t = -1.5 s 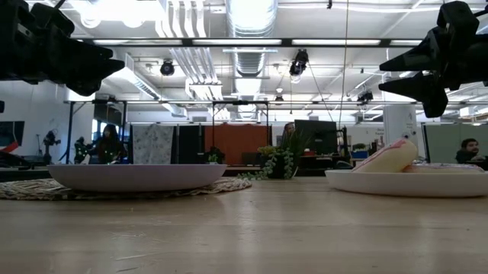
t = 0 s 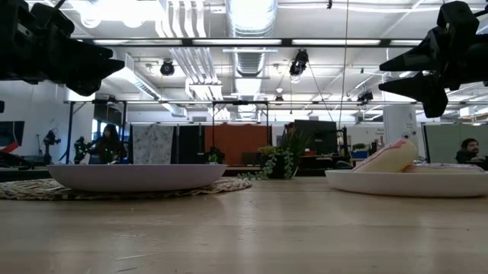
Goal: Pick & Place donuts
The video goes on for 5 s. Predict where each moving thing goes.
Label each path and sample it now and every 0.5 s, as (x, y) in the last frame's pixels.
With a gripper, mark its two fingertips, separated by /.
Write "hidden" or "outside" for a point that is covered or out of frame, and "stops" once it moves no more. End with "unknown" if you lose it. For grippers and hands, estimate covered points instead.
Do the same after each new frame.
robot's right gripper: (378, 70)/(378, 86) (378, 69)/(378, 85) (375, 61)/(370, 76) (399, 50)/(384, 64) (418, 49)/(396, 59) (410, 53)/(391, 63) (396, 60)/(382, 70) stops

